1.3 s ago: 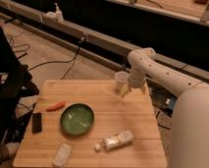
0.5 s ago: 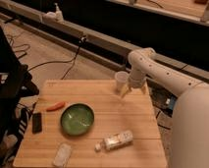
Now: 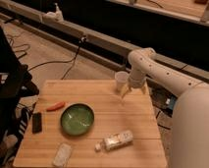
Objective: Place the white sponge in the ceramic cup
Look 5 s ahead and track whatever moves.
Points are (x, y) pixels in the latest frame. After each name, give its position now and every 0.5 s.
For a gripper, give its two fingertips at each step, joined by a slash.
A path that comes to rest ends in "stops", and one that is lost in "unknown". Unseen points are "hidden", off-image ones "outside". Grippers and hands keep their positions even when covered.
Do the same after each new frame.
robot's right gripper: (124, 98)/(143, 94) (124, 98)/(143, 94) (122, 99)/(141, 94) (102, 106)/(117, 96) (86, 119)/(97, 103) (82, 128)/(89, 109) (79, 130)/(82, 109) (65, 139)/(64, 115) (54, 152)/(50, 128) (58, 154)/(53, 131) (62, 159)/(54, 137)

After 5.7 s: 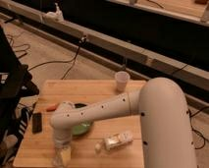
white sponge: (62, 156) (59, 159) (60, 162) (58, 155) (56, 142) (62, 128) (69, 113) (78, 99) (92, 88) (100, 76) (100, 76)
robot's right gripper: (64, 166)/(55, 145) (67, 165)/(61, 149) (64, 157)/(63, 154) (62, 147)/(62, 146) (59, 134)/(59, 132) (73, 107)/(73, 105) (79, 101)/(79, 99) (86, 96)/(87, 95) (100, 86)/(100, 85) (106, 76)/(107, 75) (107, 76)/(107, 75)

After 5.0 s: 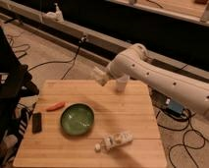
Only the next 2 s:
white sponge: (100, 76) (108, 69) (118, 66) (122, 69) (123, 73)
robot's right gripper: (107, 76)/(107, 75) (115, 70)/(116, 69) (124, 68)/(125, 67) (127, 71)/(130, 70) (124, 76)/(136, 72)

